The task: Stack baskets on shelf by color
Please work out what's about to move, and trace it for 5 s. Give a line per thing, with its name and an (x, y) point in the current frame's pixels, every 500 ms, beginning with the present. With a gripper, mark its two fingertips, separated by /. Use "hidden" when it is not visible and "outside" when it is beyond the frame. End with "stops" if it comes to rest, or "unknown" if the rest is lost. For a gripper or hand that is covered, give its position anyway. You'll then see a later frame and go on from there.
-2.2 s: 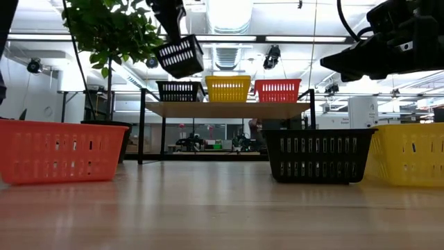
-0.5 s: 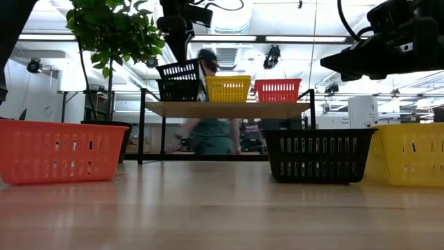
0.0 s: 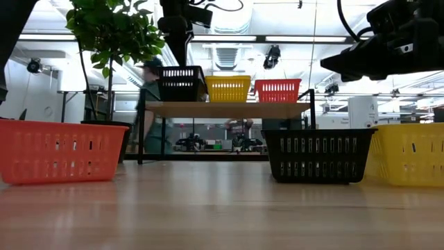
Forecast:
robot's left gripper: (182, 68)/(181, 68) (170, 55)/(168, 54) (165, 68)/(165, 68) (188, 85)/(188, 85) (190, 82)/(190, 82) (205, 37)/(205, 37) (210, 40)/(210, 40) (188, 2)/(188, 2) (180, 6)/(180, 5) (179, 3)/(179, 3) (172, 31)/(173, 31)
robot's right gripper: (322, 61)/(321, 62) (323, 63)/(321, 64) (322, 60)/(321, 60) (321, 59)/(320, 60) (322, 61)/(320, 61) (322, 65)/(321, 66) (317, 60)/(316, 61) (277, 51)/(277, 51) (232, 42)/(232, 42) (222, 72)/(222, 72) (223, 74)/(223, 74)

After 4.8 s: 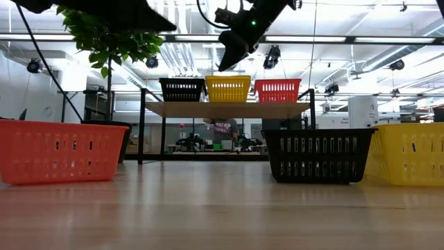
black plastic basket: (318, 156) (318, 156) (318, 156) (318, 156) (318, 156) (318, 156) (318, 156) (318, 156) (315, 149) (303, 145) (296, 154)
robot's right gripper: (219, 71)/(219, 71) (226, 74)/(226, 74) (228, 62)/(228, 62) (236, 16)/(236, 16) (294, 44)/(294, 44) (341, 39)/(328, 52) (347, 68)/(328, 81) (342, 87)/(325, 97) (317, 81)/(304, 92) (294, 139)/(286, 140) (287, 134)/(285, 134)

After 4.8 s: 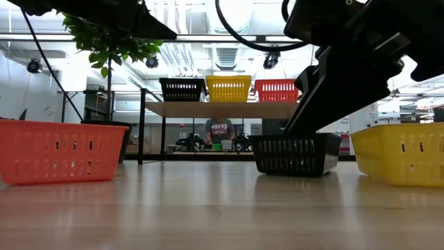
black plastic basket: (296, 154) (296, 154) (296, 154) (283, 138) (229, 71) (214, 64) (198, 56) (188, 65) (186, 73) (185, 81) (183, 87)
robot's left gripper: (174, 34)/(175, 34) (174, 34)/(175, 34) outside outside outside outside outside stops
robot's right gripper: (290, 137)/(286, 138) (278, 115)/(276, 114) (287, 147)/(289, 140) (280, 145)/(280, 144) (226, 43)/(226, 43) outside (198, 20)/(198, 20) (187, 62)/(187, 62) (185, 67)/(185, 67) (182, 67)/(183, 67) (190, 71)/(190, 71)

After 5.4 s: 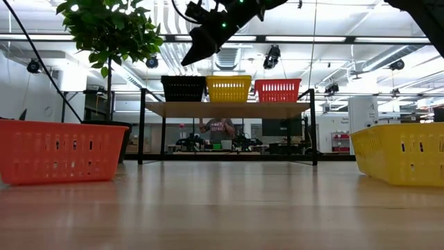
robot's right gripper: (183, 64)/(183, 64) (187, 71)/(187, 71) (184, 72)/(184, 72) (192, 74)/(192, 74) (189, 76)/(189, 76) (184, 64)/(184, 64) (193, 79)/(193, 79) (194, 80)/(194, 80) (171, 56)/(171, 56) (95, 59)/(95, 63) (75, 72)/(83, 81)

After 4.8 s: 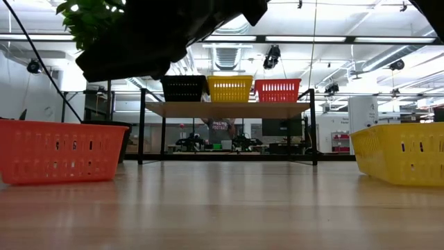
red plastic basket: (59, 152) (71, 147) (85, 149) (134, 88) (175, 31) (207, 2) (230, 8) (251, 19) (266, 53) (275, 77) (275, 82)
robot's right gripper: (81, 63)/(85, 74) (60, 134)/(71, 134) (65, 142)/(65, 142) (119, 66)/(119, 66) outside outside outside (248, 2)/(248, 2) (266, 58)/(266, 58) (266, 75)/(266, 75) (267, 79)/(267, 79)

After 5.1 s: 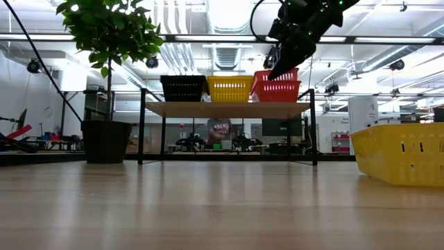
robot's right gripper: (267, 79)/(267, 79) (270, 79)/(269, 80) (272, 66)/(272, 69) (289, 70)/(290, 70) (304, 86)/(304, 86) (301, 85)/(301, 85) (309, 81)/(309, 81) (321, 71)/(321, 71) (353, 60)/(353, 61) (390, 42)/(390, 42) (425, 26)/(414, 35)

